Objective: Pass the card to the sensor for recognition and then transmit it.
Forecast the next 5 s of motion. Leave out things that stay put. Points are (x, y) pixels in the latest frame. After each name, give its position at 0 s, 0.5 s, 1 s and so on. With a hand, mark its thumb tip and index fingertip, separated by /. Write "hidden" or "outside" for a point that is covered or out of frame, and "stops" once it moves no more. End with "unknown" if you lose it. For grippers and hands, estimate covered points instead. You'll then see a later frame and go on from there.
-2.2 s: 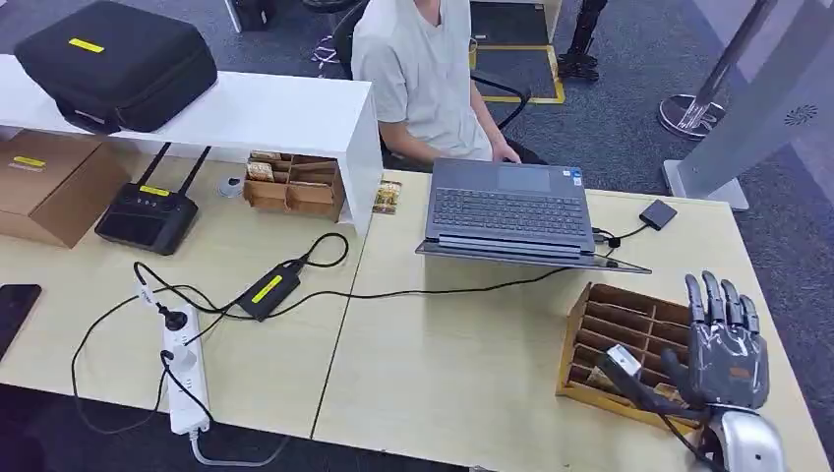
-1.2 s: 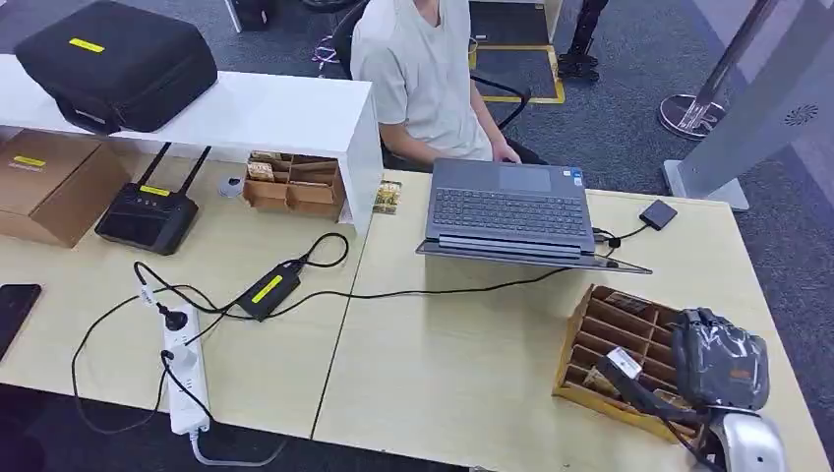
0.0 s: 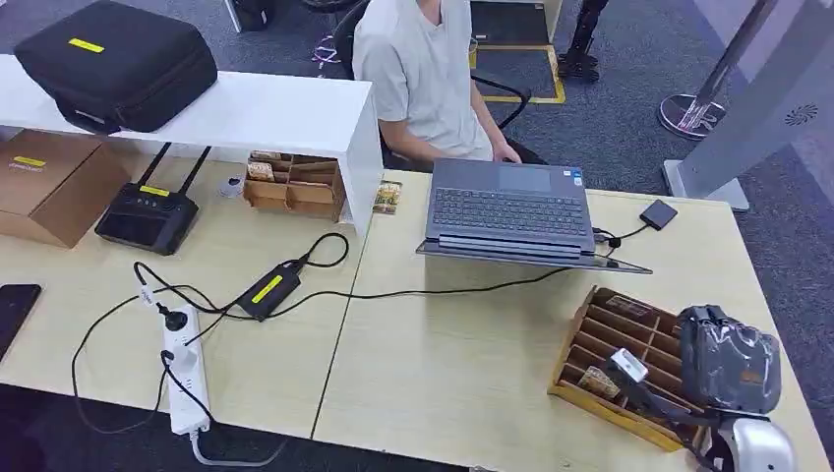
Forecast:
printed card: hidden hidden (700, 336) (702, 335) (702, 338) (685, 362) (677, 366) (673, 364) (671, 358) (675, 338) (675, 335)
right robot hand: (685, 327)/(682, 318) (695, 323)/(691, 309) (702, 322)/(698, 307) (691, 328)/(715, 273) (686, 334)/(721, 265) (688, 336)/(725, 265) (690, 338)/(728, 267) (693, 341)/(730, 269) stops
human hand on the left: outside outside outside (646, 200)/(672, 201) (698, 291)/(714, 297) (682, 333)/(695, 345) (672, 337)/(685, 350) (669, 336)/(682, 350) (665, 332)/(678, 346) (662, 318)/(675, 331) (659, 311)/(667, 323)

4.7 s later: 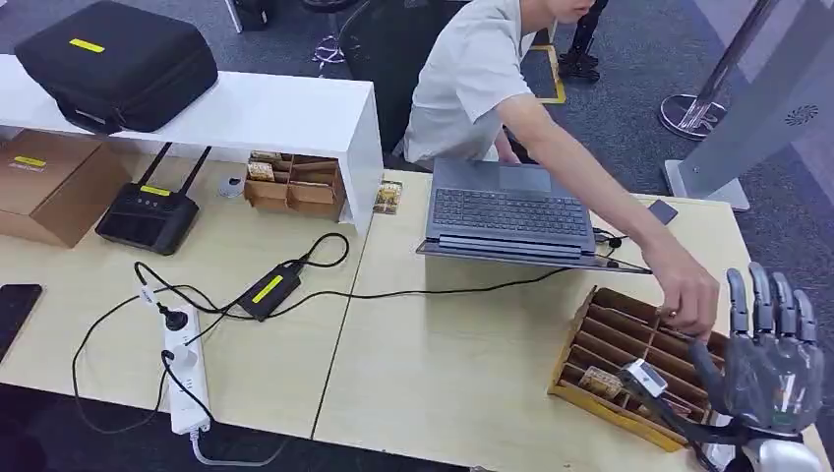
wooden slotted card organizer: (636, 368) (636, 368) (636, 368) (636, 368) (636, 368) (636, 368) (636, 368) (636, 368) (639, 368) (647, 367) (653, 366)
tan patterned card: (599, 382) (599, 382) (599, 382) (599, 382) (599, 382) (599, 382) (599, 382) (601, 382) (606, 381) (613, 380) (620, 378)
right robot hand: (696, 344)/(732, 271) (697, 342)/(734, 271) (693, 353)/(726, 278) (688, 383)/(710, 301) (682, 390)/(698, 305) (664, 380)/(675, 295) (647, 370)/(652, 285) (632, 365)/(633, 284) (637, 361)/(640, 282) (652, 354)/(658, 277) (657, 352)/(666, 275)
human hand on the left: (661, 313)/(674, 325) (659, 291)/(667, 302) (641, 192)/(656, 202) (550, 113)/(554, 123) (502, 162)/(513, 168) outside outside outside outside outside outside

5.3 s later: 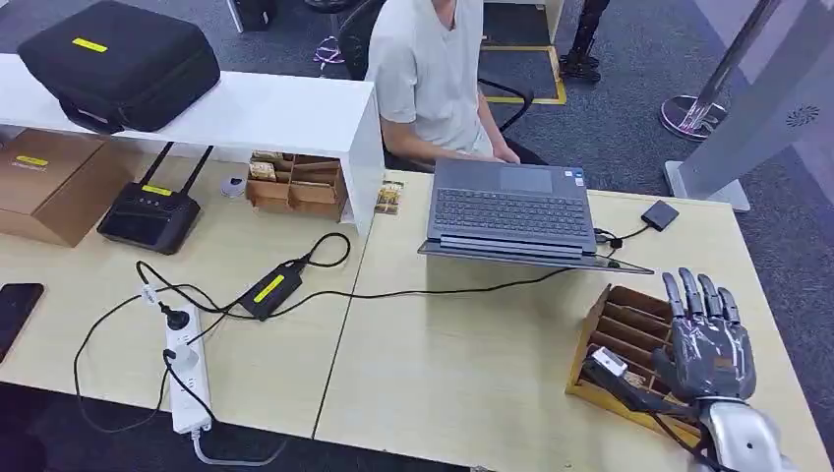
right robot hand: (655, 352)/(667, 275) (655, 349)/(667, 272) (657, 347)/(670, 270) (666, 349)/(681, 272) (674, 351)/(690, 274) (680, 349)/(694, 272) (687, 348)/(697, 271) (696, 348)/(715, 271) (698, 349)/(715, 272) (696, 343)/(708, 314) (713, 343)/(721, 320)

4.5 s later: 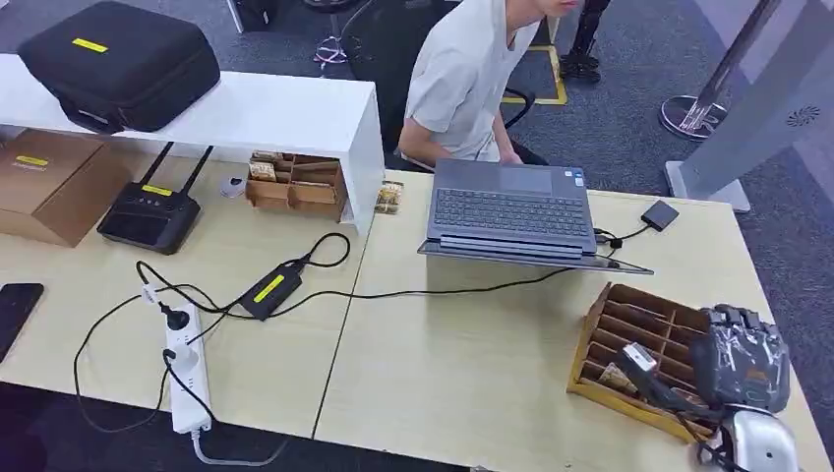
printed card: (701, 334) (709, 334) (716, 334) (727, 325) (742, 311) (740, 288) (726, 260) (713, 232) (502, 168) (394, 197) (394, 198)
wooden slotted card organizer: (657, 364) (657, 364) (657, 364) (657, 364) (657, 364) (657, 364) (658, 364) (658, 364) (659, 365) (669, 362) (688, 356)
tan patterned card: (620, 378) (620, 378) (620, 378) (620, 378) (620, 378) (621, 379) (622, 380) (623, 381) (624, 381) (632, 373) (648, 355)
tan patterned card: (685, 403) (684, 405) (682, 406) (682, 407) (682, 407) (682, 407) (682, 407) (682, 407) (682, 407) (693, 403) (704, 396)
right robot hand: (696, 343)/(708, 314) (713, 343)/(721, 320) (730, 344)/(735, 326) (745, 338)/(747, 322) (764, 327)/(766, 314) (758, 307)/(764, 290) (735, 278)/(748, 255) (713, 250)/(731, 220) (717, 279)/(768, 210) (795, 306)/(832, 254) outside
human hand on the left: outside outside (582, 141)/(605, 140) (608, 165)/(632, 175) (657, 205)/(680, 231) (674, 215)/(697, 246) (669, 205)/(693, 234) (665, 194)/(688, 222) (491, 153)/(486, 169) (392, 179)/(395, 192) (388, 193)/(392, 211)

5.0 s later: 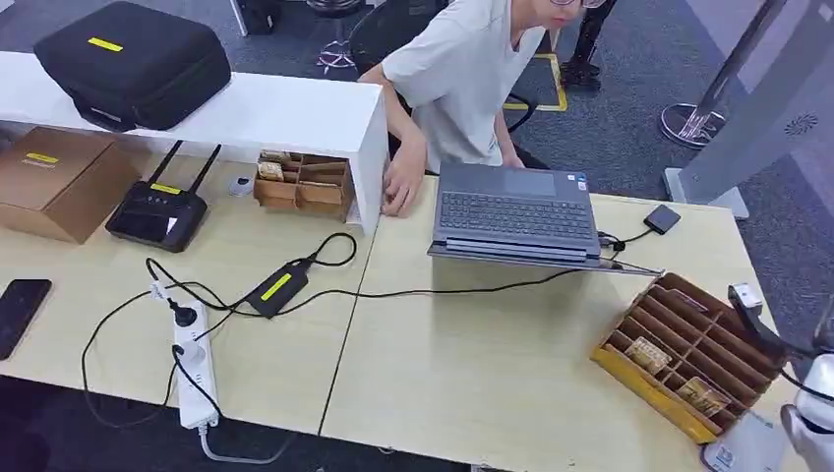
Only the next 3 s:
wooden slotted card organizer: (688, 356) (749, 364) (747, 360) (736, 349) (745, 319) (734, 329) (710, 322)
human hand on the left: (388, 193)/(392, 211) (607, 192)/(650, 196) (688, 252)/(729, 255) (720, 312)/(749, 317) (691, 308)/(708, 316) (679, 274)/(698, 272) (655, 269)/(669, 280)

